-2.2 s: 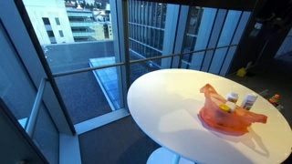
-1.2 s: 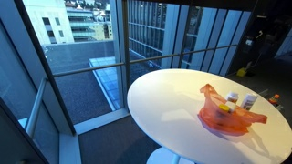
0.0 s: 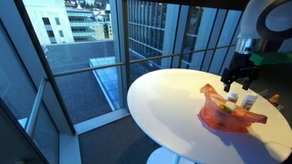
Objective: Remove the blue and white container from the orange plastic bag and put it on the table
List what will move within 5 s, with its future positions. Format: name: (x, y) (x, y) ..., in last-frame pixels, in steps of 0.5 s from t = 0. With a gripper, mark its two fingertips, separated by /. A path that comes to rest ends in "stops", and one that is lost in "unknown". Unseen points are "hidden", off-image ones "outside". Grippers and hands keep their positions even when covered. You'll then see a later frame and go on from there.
gripper: (245, 90)/(227, 91) (247, 92)/(229, 95) (247, 97)/(229, 100) (247, 102)/(228, 105) (247, 103)/(227, 104) (243, 102)/(224, 103) (243, 101)/(223, 103) (243, 102)/(223, 103) (247, 105)/(227, 106) (253, 107)/(232, 109) (257, 109)/(235, 111)

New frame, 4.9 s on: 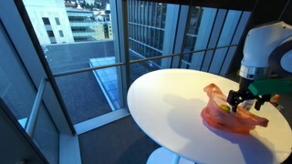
gripper: (256, 109)/(235, 111) (255, 107)/(236, 110) (253, 104)/(236, 108) (253, 97)/(236, 100) (250, 94)/(232, 97) (243, 95)/(225, 98) (236, 98)/(219, 101) (237, 100)/(220, 105) (238, 101)/(221, 107) (239, 103)/(222, 108) (239, 106)/(224, 111)

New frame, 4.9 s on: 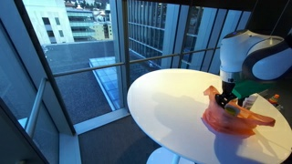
blue and white container: (232, 113) (233, 111) (231, 103) (230, 94) (237, 81) (236, 83) (233, 86) (231, 89) (224, 91) (221, 95) (220, 96)
gripper: (240, 105)/(223, 111) (236, 107)/(227, 110) (235, 98)/(226, 100) (234, 89)/(225, 91) (241, 77)/(232, 78) (248, 76)/(239, 77) (243, 83)/(235, 83) (235, 85)/(227, 85) (227, 88)/(220, 88) (224, 92)/(217, 93) (224, 94)/(216, 94)

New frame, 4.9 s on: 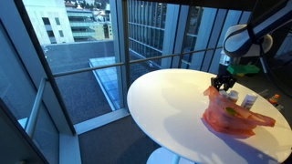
gripper: (224, 94)/(217, 95) (227, 92)/(214, 93) (225, 87)/(211, 88) (222, 82)/(208, 82) (223, 85)/(209, 85) (225, 87)/(211, 88) stops

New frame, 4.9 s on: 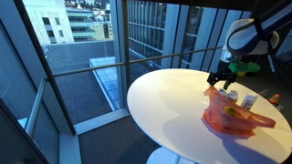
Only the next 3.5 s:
gripper: (225, 89)/(211, 90) (224, 87)/(210, 88) (223, 89)/(210, 90) (223, 91)/(209, 91) (223, 91)/(209, 92) (221, 87)/(208, 88) (224, 81)/(210, 82) (236, 74)/(222, 76)

